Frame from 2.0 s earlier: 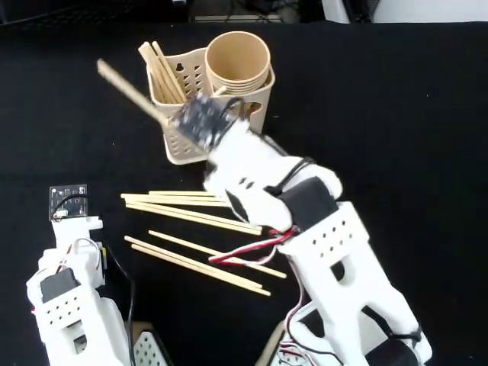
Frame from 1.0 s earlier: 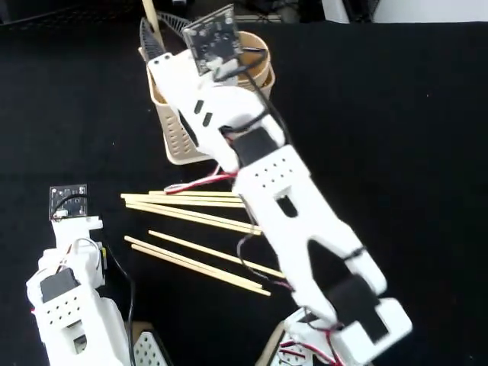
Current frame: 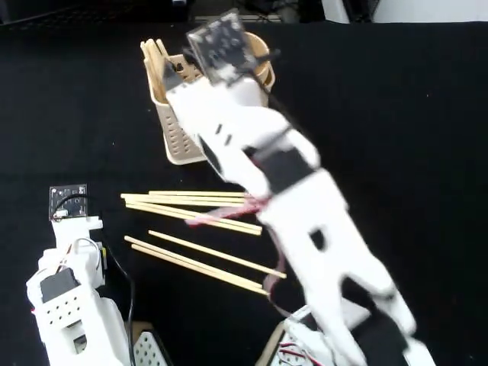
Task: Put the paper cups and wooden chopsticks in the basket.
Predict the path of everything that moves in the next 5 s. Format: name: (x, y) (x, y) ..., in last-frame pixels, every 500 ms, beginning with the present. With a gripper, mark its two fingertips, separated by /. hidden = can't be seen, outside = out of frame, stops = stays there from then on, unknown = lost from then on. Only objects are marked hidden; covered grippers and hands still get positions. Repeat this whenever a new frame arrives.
wooden chopstick: (217, 254) (217, 254) (217, 254) (217, 250) (217, 244) (217, 238) (217, 237) (217, 237) (216, 237) (215, 233) (213, 229)
wooden chopstick: (193, 262) (193, 262) (193, 262) (195, 260) (199, 256) (202, 252) (199, 253) (203, 252) (205, 252) (206, 247) (208, 243)
wooden chopstick: (201, 270) (201, 270) (201, 270) (200, 267) (200, 262) (199, 257) (206, 257) (205, 256) (205, 255) (207, 251) (209, 247)
left gripper: (85, 255)/(93, 255) (102, 253)/(116, 266) (141, 248)/(152, 272) (166, 246)/(173, 271) (173, 247)/(179, 269) (180, 248)/(185, 267) (185, 252)/(189, 268) (183, 251)/(188, 267) (179, 248)/(186, 268) (180, 248)/(185, 263) (181, 248)/(184, 258)
right gripper: (165, 60)/(184, 50) (275, 175)/(288, 171) (317, 236)/(327, 234) (316, 246)/(325, 245) (315, 247)/(324, 246) (315, 248)/(324, 247) (315, 249)/(324, 247) (315, 249)/(324, 247) (316, 248)/(325, 247) (322, 246)/(332, 245) (329, 244)/(338, 244)

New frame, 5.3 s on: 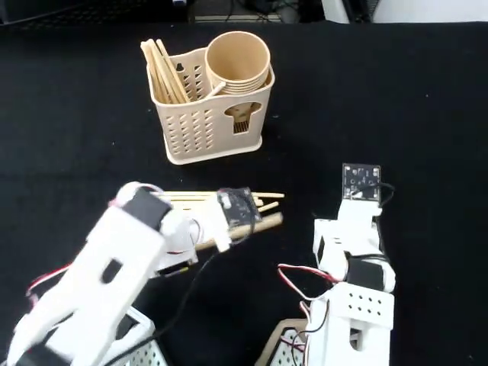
wooden chopstick: (209, 241) (152, 129) (135, 69) (152, 57) (157, 54) (181, 76) (208, 104) stops
wooden chopstick: (210, 244) (155, 131) (138, 70) (155, 59) (160, 56) (183, 78) (210, 107) stops
left gripper: (181, 249)/(184, 255) (135, 146)/(142, 149) (132, 72)/(143, 72) (148, 54)/(159, 52) (154, 53)/(162, 51) (146, 61)/(156, 58) (133, 71)/(147, 68) (93, 208)/(105, 206) (87, 244)/(99, 243) (89, 252)/(101, 253) (89, 252)/(101, 253)
right gripper: (332, 242)/(342, 243) (332, 242)/(342, 243) (332, 242)/(342, 243) (332, 242)/(341, 243) (332, 242)/(341, 243) (331, 242)/(340, 243) (331, 242)/(340, 243) (328, 237)/(340, 236) (281, 236)/(293, 223) (229, 235)/(242, 210) (212, 231)/(224, 205)

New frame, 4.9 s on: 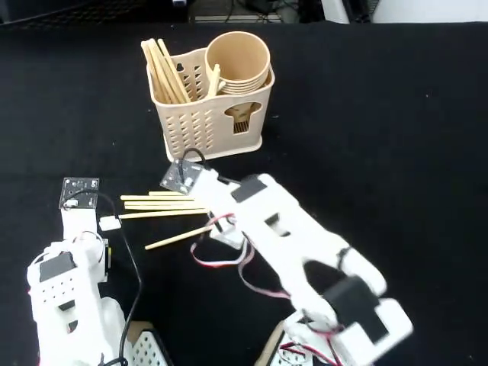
wooden chopstick: (194, 203) (191, 202) (191, 219) (203, 223) (198, 237) (193, 248) (194, 224) (186, 159) (173, 85) (166, 45) (170, 64)
wooden chopstick: (194, 206) (194, 206) (182, 217) stops
wooden chopstick: (187, 212) (187, 212) (185, 226) stops
wooden chopstick: (212, 226) (212, 225) (214, 234) (219, 243) (220, 251) (219, 257) (213, 233) (197, 168) (180, 95) (170, 54) (169, 59)
right gripper: (213, 233)/(225, 206) (211, 226)/(222, 200) (213, 236)/(223, 210) (219, 247)/(227, 224) (213, 253)/(219, 239) (208, 257)/(212, 250) (211, 235)/(214, 228) (192, 164)/(199, 157) (169, 81)/(178, 76) (156, 39)/(167, 34) (166, 54)/(181, 45)

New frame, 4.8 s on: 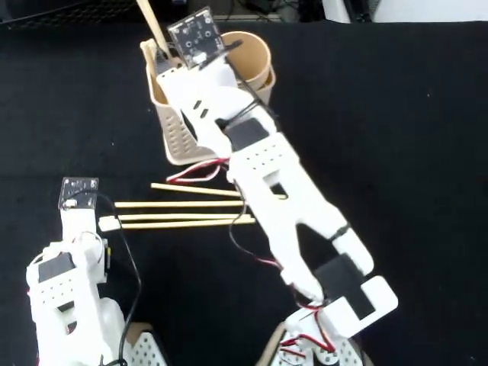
wooden chopstick: (165, 50) (178, 85) stops
wooden chopstick: (169, 59) hidden (203, 106) stops
left gripper: (88, 252)/(100, 253) (88, 252)/(100, 253) (88, 229)/(109, 232) (121, 214)/(139, 225) (144, 211)/(158, 227) (145, 212)/(158, 228) (145, 213)/(158, 229) (144, 212)/(157, 228) (146, 211)/(158, 227) (147, 216)/(158, 231) (147, 229)/(157, 244)
right gripper: (159, 50)/(169, 44) (177, 59)/(200, 47) (260, 179)/(277, 171) (294, 241)/(308, 235) (295, 251)/(308, 245) stops

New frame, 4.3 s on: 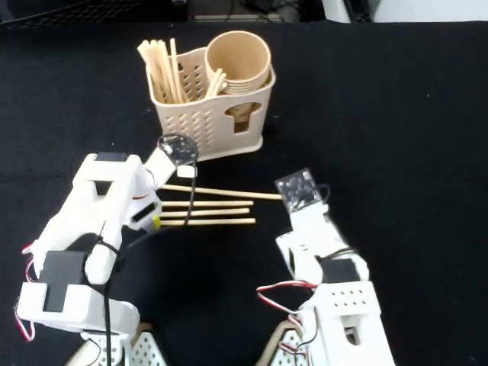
wooden chopstick: (181, 213) (180, 221) (179, 229) (178, 236) (178, 235) (178, 235) (178, 235) (178, 235) (178, 236) stops
wooden chopstick: (185, 223) (183, 229) (180, 235) (178, 239) (178, 239) (178, 239) (178, 239) (178, 239) (178, 241) (178, 244) (178, 247)
left gripper: (146, 211)/(159, 226) (147, 224)/(158, 239) (147, 236)/(156, 252) (147, 246)/(156, 263) (149, 247)/(156, 262) (151, 248)/(156, 262) (150, 242)/(159, 266) (149, 242)/(160, 262) (150, 244)/(159, 261) stops

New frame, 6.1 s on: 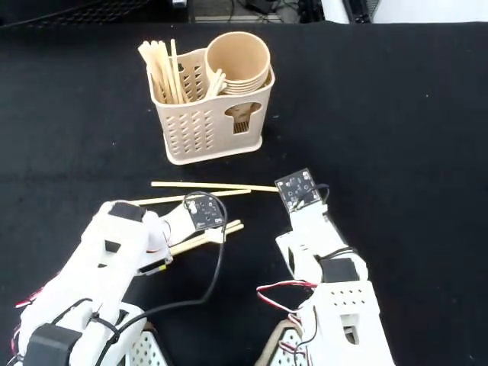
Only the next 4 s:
wooden chopstick: (175, 247) (175, 246) (178, 246) (177, 246) (168, 238) (154, 185) (128, 95) (159, 55) (172, 54)
wooden chopstick: (178, 250) (178, 249) (178, 247) (177, 247) (169, 239) (155, 187) (130, 96) (161, 55) (173, 54)
left gripper: (158, 250)/(163, 265) (159, 250)/(162, 260) (159, 251)/(162, 257) (157, 251)/(159, 257) (148, 243)/(151, 250) (130, 196)/(134, 202) (121, 101)/(130, 100) (156, 54)/(164, 50) (169, 62)/(177, 59)

